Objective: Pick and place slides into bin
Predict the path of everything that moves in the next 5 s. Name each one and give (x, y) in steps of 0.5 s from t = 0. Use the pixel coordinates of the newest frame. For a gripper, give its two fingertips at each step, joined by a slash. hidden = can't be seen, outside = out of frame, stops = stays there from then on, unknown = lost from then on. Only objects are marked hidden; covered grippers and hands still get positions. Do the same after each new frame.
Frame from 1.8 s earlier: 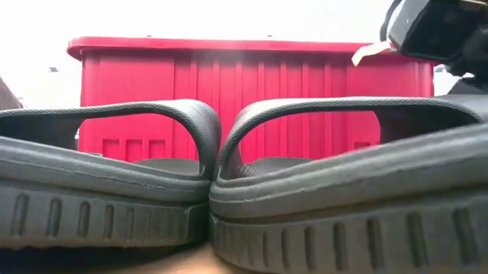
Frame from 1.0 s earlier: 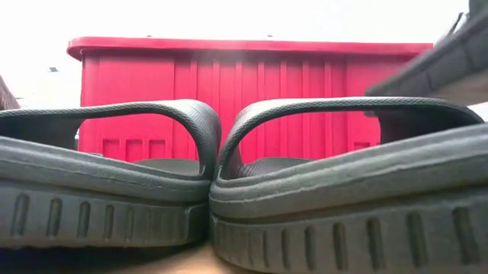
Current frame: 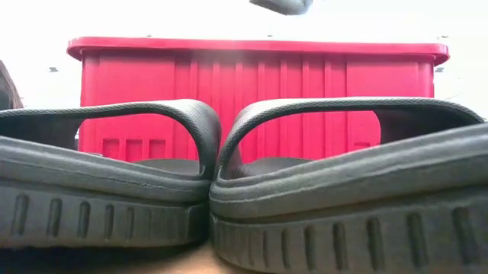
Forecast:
black slide sandal: (284, 2) (263, 37) hidden hidden hidden hidden hidden hidden hidden hidden hidden
right gripper: outside (263, 27)/(265, 36) (263, 82)/(265, 90) (259, 108)/(261, 115) (256, 121)/(259, 129) (255, 129)/(258, 136) (255, 131)/(258, 138) (254, 126)/(260, 140) (254, 112)/(262, 131) (257, 103)/(265, 123) (261, 99)/(269, 119)

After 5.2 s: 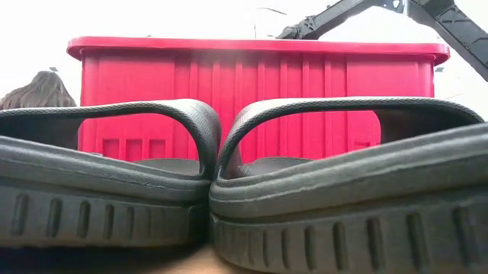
right gripper: (263, 97)/(271, 117) (265, 111)/(272, 128) (267, 119)/(273, 134) (267, 114)/(273, 129) (270, 96)/(277, 113) (274, 61)/(284, 79) outside outside outside outside outside

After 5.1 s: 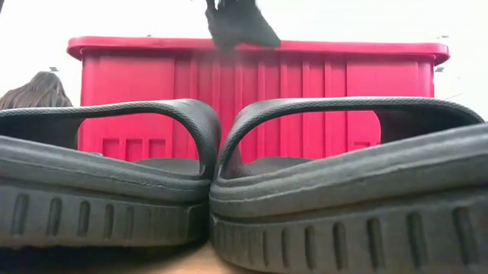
black slide sandal: (366, 189) (343, 130) (320, 71) (297, 11) hidden (168, 11) (187, 49) hidden hidden hidden hidden
left gripper: (278, 44)/(273, 0) outside outside outside outside outside (186, 44)/(188, 35) (185, 90)/(188, 82) (188, 115)/(193, 104) (190, 134)/(198, 118) (183, 113)/(197, 93)

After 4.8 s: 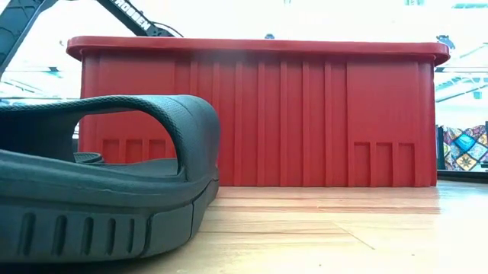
black slide sandal: (93, 181) (93, 181) (93, 181) (93, 181) (93, 181) (93, 181) (93, 181) (94, 182) (95, 182) (127, 134) (204, 11)
left gripper: (189, 135)/(200, 114) (174, 78)/(193, 60) outside outside outside outside outside outside outside outside outside

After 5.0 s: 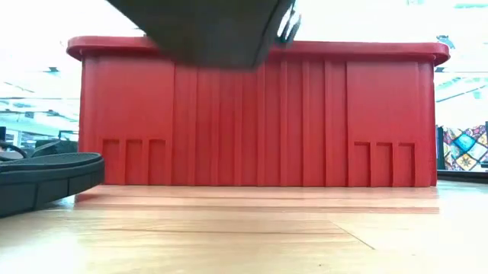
black slide sandal: (204, 11) hidden (364, 33) hidden hidden hidden hidden hidden hidden hidden hidden
red plastic bin: (258, 113) (258, 113) (258, 113) (258, 113) (258, 113) (258, 113) (268, 113) (274, 113) stops
right gripper: outside outside (358, 12)/(361, 21) (347, 53)/(350, 61) (339, 87)/(342, 94) (335, 108)/(339, 116) (335, 99)/(343, 122) (337, 85)/(347, 113) (336, 52)/(346, 81) (329, 6)/(339, 41) outside

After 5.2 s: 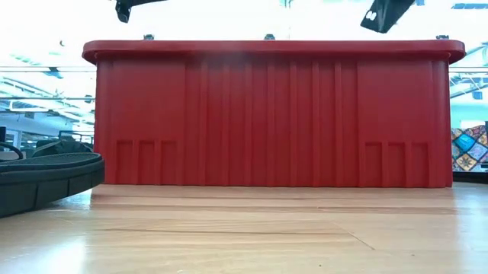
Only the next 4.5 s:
left gripper: (167, 0)/(164, 0) (170, 0)/(167, 0) (170, 4)/(168, 2) (171, 8)/(168, 4) (169, 10)/(167, 6) (161, 5)/(158, 3) (152, 0)/(149, 0) outside outside outside
right gripper: outside (335, 35)/(355, 57) (354, 23)/(371, 49) (373, 11)/(386, 41) (387, 5)/(398, 35) (387, 23)/(400, 41) (386, 41)/(401, 47) outside outside outside

